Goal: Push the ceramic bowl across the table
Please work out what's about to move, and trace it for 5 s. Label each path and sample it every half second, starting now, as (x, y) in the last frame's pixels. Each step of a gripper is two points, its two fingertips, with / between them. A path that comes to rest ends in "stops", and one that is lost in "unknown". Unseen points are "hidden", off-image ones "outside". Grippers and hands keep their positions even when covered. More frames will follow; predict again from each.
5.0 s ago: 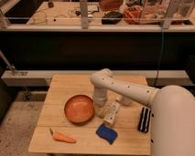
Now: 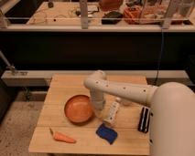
orange ceramic bowl: (80, 109) (80, 109) (80, 109) (80, 109) (80, 109) (80, 109) (79, 109) (77, 108) (73, 107) (67, 104) (63, 103)
robot's right gripper: (99, 116)/(98, 115) (99, 116)/(97, 115) (98, 116)/(97, 115) (98, 115)/(97, 115) (98, 116)/(95, 115) (96, 116)/(95, 115) (95, 116)/(94, 115) (92, 113)/(91, 113) (88, 111)/(87, 111) (82, 108)/(81, 107) (76, 105)/(75, 105)

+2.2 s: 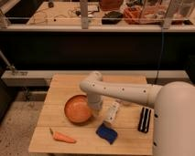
orange ceramic bowl: (80, 109) (80, 109) (78, 109) (75, 107) (71, 105) (66, 103) (62, 103) (60, 102) stops
robot's right gripper: (96, 116)/(95, 115) (95, 116)/(94, 116) (94, 115)/(93, 115) (91, 113)/(90, 112) (86, 110)/(85, 110) (79, 106)/(78, 106) (75, 104)/(74, 104) (68, 102)/(67, 102) (67, 100)/(66, 100) (77, 100)/(76, 99) (78, 102)/(77, 102)

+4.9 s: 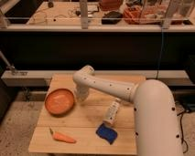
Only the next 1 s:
orange ceramic bowl: (60, 102) (57, 102) (53, 101)
robot's right gripper: (79, 102)/(78, 102) (74, 102)/(73, 102) (68, 103)/(67, 103)

